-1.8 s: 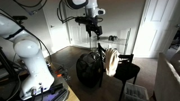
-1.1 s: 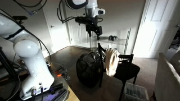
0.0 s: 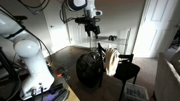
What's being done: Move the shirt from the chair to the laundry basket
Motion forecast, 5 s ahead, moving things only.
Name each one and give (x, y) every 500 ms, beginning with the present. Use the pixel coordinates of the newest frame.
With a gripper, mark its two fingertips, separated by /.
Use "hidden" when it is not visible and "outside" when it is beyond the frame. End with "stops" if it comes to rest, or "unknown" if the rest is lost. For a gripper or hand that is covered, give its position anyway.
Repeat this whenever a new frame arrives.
cream shirt: (112, 61) (112, 61) (112, 61) (112, 61) (112, 61) (112, 61) (112, 61) (112, 62) (113, 61) (114, 60) (116, 59)
gripper: (97, 39)/(90, 37) (96, 40)/(91, 38) (102, 43)/(98, 41) (109, 44)/(105, 42) (109, 43)/(105, 42) (112, 47)/(108, 46) (115, 52)/(111, 50) (115, 53)/(112, 51) (115, 54)/(114, 53) (114, 53)/(114, 53) (116, 46)/(116, 46)

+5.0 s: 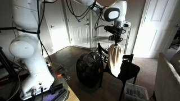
cream shirt: (116, 59) (115, 50) (112, 44) (101, 44) (97, 45) (96, 43) (89, 37) (82, 33) (84, 36) (85, 39) (84, 41)
gripper: (116, 46)/(116, 46) (114, 36)/(114, 35) (109, 26)/(109, 26) (94, 28)/(94, 28) (90, 30)/(90, 30) (90, 30)/(90, 30) (83, 20)/(83, 20) (77, 17)/(77, 17) (81, 22)/(80, 22) (83, 25)/(82, 25) (84, 27)/(84, 27)

